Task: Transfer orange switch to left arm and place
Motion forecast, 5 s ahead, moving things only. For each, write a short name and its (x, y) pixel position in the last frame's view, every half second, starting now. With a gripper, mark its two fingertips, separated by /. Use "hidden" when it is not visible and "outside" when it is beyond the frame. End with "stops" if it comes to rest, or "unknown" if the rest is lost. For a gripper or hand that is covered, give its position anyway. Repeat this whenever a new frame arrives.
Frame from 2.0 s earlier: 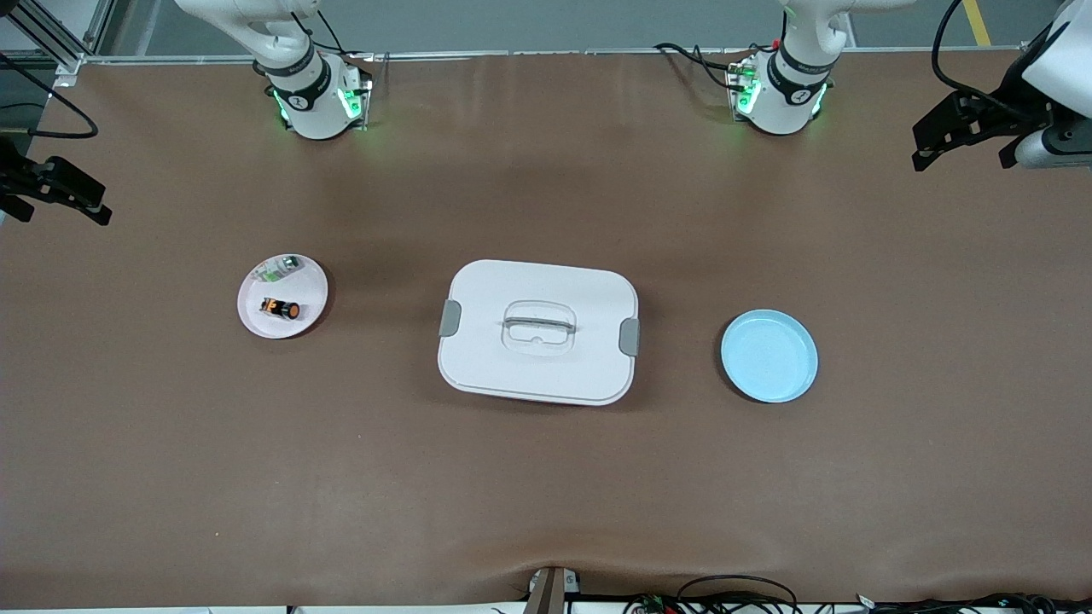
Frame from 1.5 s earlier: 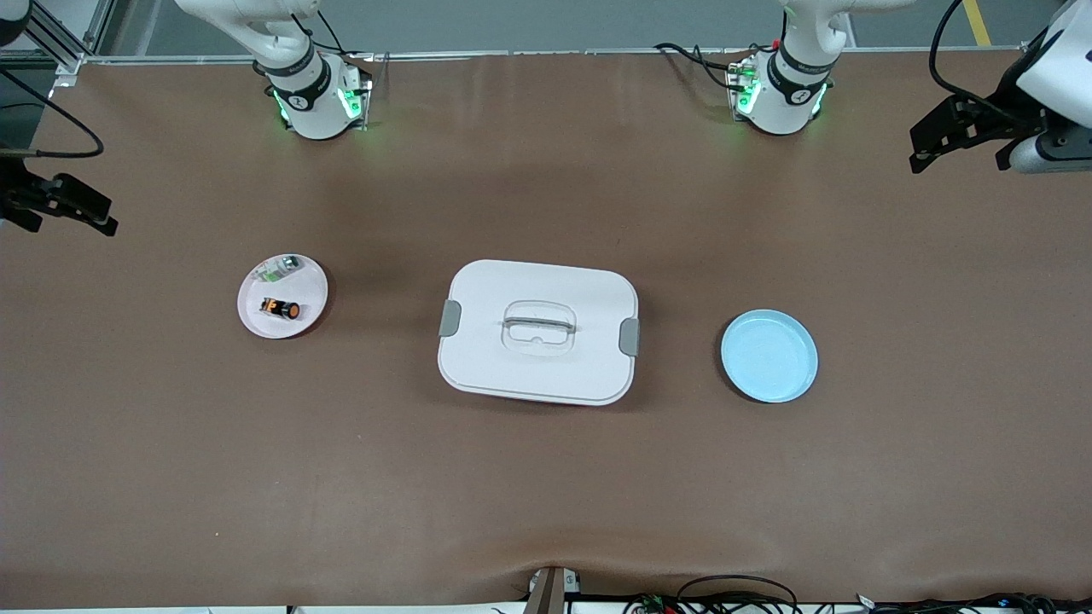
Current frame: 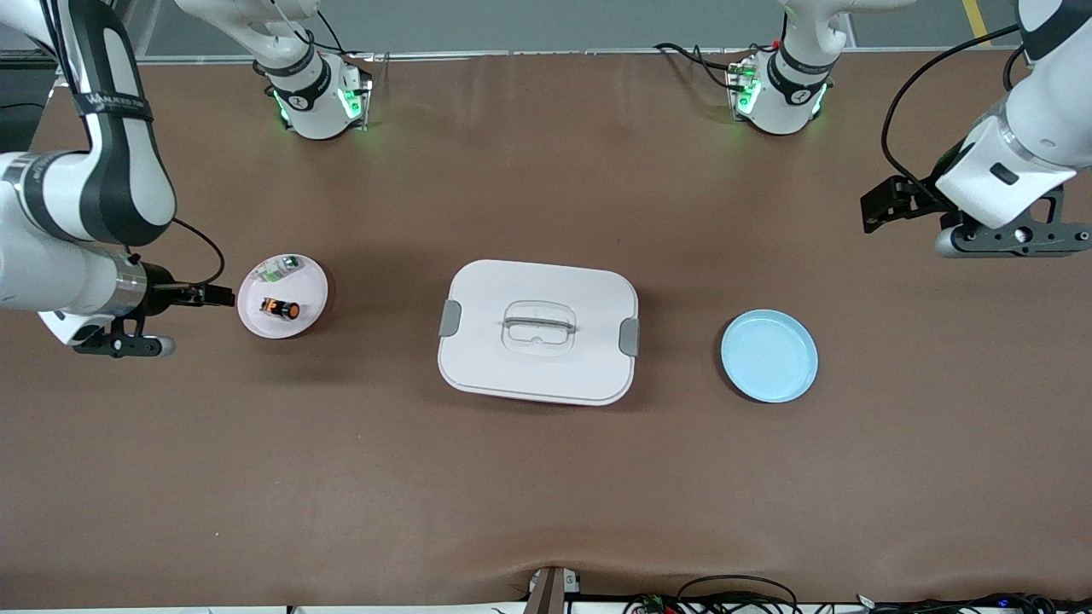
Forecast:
orange and black switch: (280, 309) (280, 309) (280, 309) (280, 309) (280, 309) (280, 309) (280, 308) (280, 308) (278, 303) (273, 292) (286, 269)
robot's left gripper: (869, 226)/(939, 226) (864, 231)/(934, 232) (863, 236)/(933, 236) (860, 241)/(930, 241) (857, 242)/(926, 242) (855, 239)/(926, 241) (861, 225)/(933, 223) (869, 216)/(943, 215) (866, 215)/(939, 213) (855, 212)/(928, 211) (840, 204)/(912, 205)
robot's right gripper: (179, 298)/(229, 300) (221, 300)/(265, 303) (230, 301)/(272, 305) (240, 302)/(281, 307) (251, 302)/(291, 306) (256, 304)/(295, 308) (258, 304)/(297, 308) (264, 306)/(296, 309) (265, 307)/(295, 309) (257, 293)/(288, 294) (248, 262)/(286, 266)

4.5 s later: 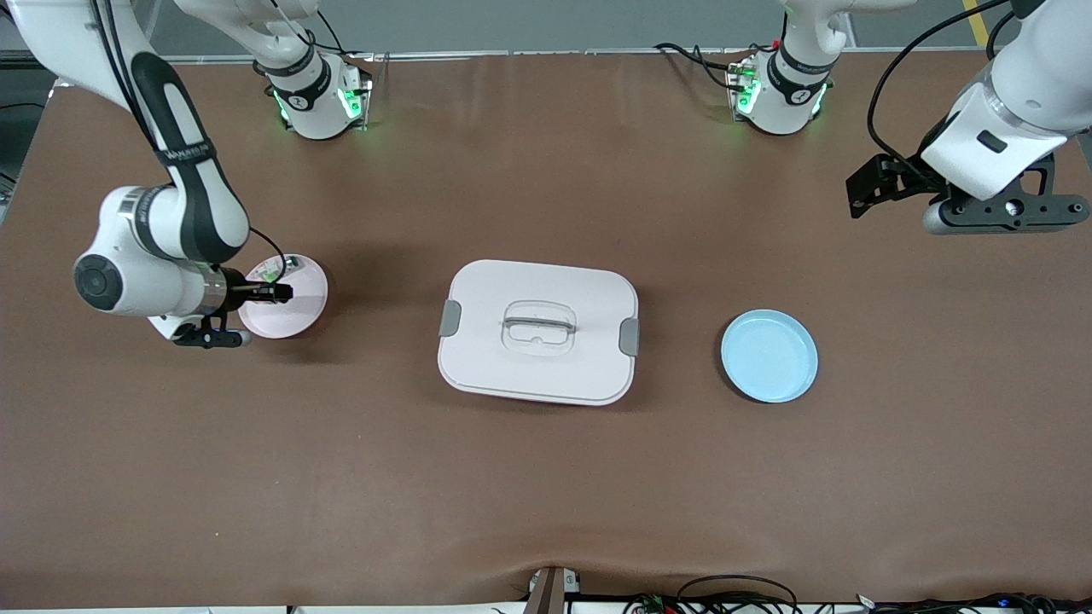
orange and black switch: (273, 292) (286, 267) (361, 232) (439, 217) (497, 218) (556, 216) (582, 212) (587, 211) (588, 210) (590, 210) (610, 228)
robot's left gripper: (855, 212)/(928, 211) (837, 204)/(910, 205) (813, 199)/(883, 203) (784, 202)/(845, 216) (709, 203)/(761, 226) (620, 193)/(665, 218) (604, 199)/(639, 224) (602, 209)/(630, 229) (587, 218)/(611, 233) (575, 219)/(592, 229) (576, 221)/(591, 230)
robot's right gripper: (255, 291)/(287, 292) (249, 260)/(287, 265) (338, 217)/(377, 232) (432, 187)/(465, 211) (490, 199)/(517, 229) (555, 205)/(575, 240) (587, 202)/(606, 239) stops

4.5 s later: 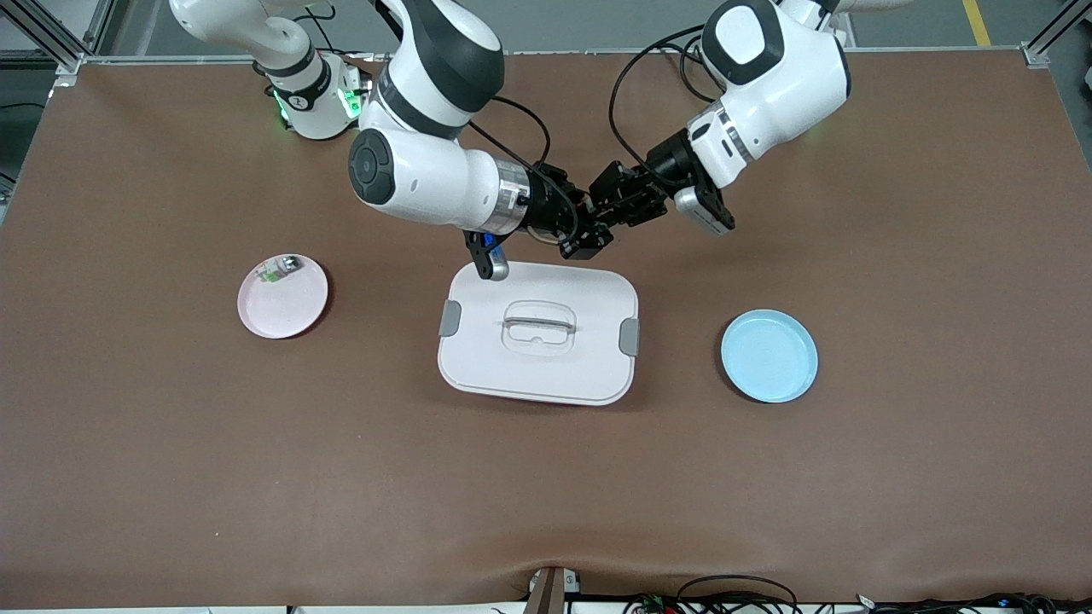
orange and black switch: (590, 210) (611, 230) (632, 250) (696, 281) (773, 316) (788, 337) (768, 350) (770, 363) stops
robot's left gripper: (576, 220)/(591, 229) (576, 221)/(591, 230) (598, 236)/(616, 246) (700, 283)/(721, 293) (767, 307)/(786, 323) (789, 330)/(800, 350) (774, 344)/(780, 364) (776, 353)/(789, 380) (787, 367)/(822, 406) (799, 370)/(852, 401) (801, 354)/(867, 365)
robot's right gripper: (590, 201)/(608, 238) (591, 202)/(609, 238) (591, 200)/(615, 249) (575, 196)/(602, 242) (466, 178)/(508, 214) (340, 193)/(393, 206) (216, 208)/(273, 210) (129, 228)/(188, 229) (77, 240)/(142, 240) (47, 249)/(117, 250) (43, 250)/(113, 247)

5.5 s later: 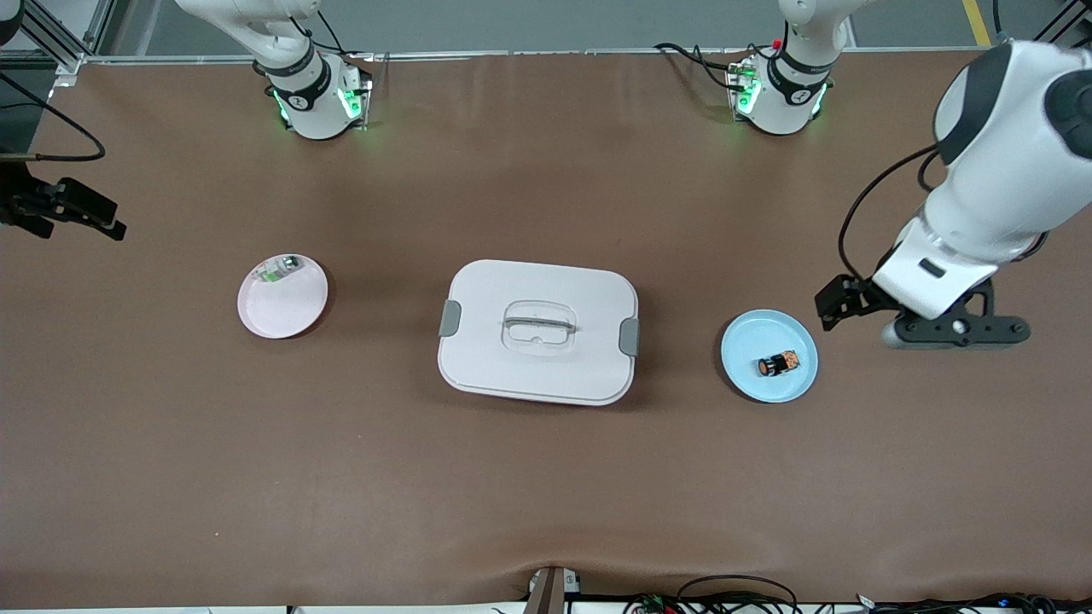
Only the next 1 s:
robot's left gripper: (826, 325)/(894, 326) (875, 256)/(948, 251) (911, 191)/(987, 190)
robot's right gripper: (53, 232)/(120, 234) (48, 206)/(116, 208) (50, 196)/(118, 198)

